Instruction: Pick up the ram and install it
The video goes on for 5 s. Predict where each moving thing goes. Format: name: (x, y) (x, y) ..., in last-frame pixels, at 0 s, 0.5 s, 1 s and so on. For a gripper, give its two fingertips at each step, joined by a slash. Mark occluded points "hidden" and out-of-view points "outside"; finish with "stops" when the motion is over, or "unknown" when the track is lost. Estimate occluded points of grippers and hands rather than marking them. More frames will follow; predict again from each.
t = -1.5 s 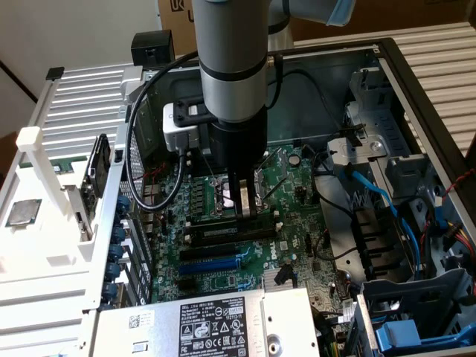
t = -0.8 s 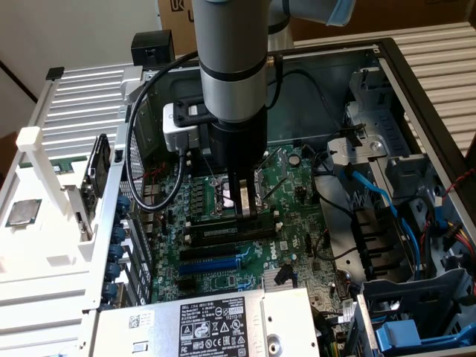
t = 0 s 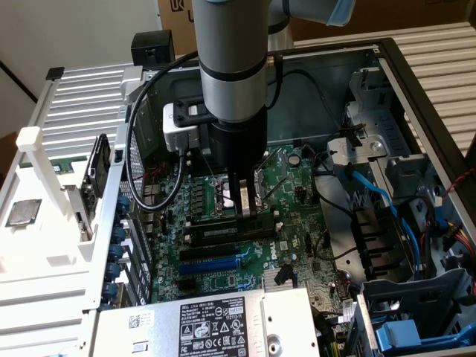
black robot gripper: (247, 229)/(246, 225) (247, 229)/(246, 225) (247, 232)/(245, 223) (247, 233)/(244, 221) (246, 232)/(244, 219) (245, 229)/(243, 215) (245, 226)/(242, 213) (245, 226)/(242, 213) (245, 225)/(242, 214) (244, 221)/(242, 216) (243, 220)/(242, 217)

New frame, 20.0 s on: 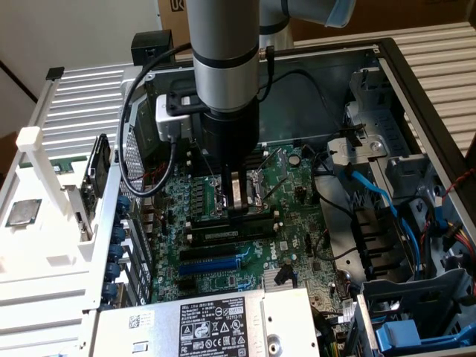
black robot gripper: (237, 225)/(236, 222) (236, 222)/(235, 219) (235, 220)/(234, 217) (234, 217)/(234, 214) (234, 215)/(234, 212) stops

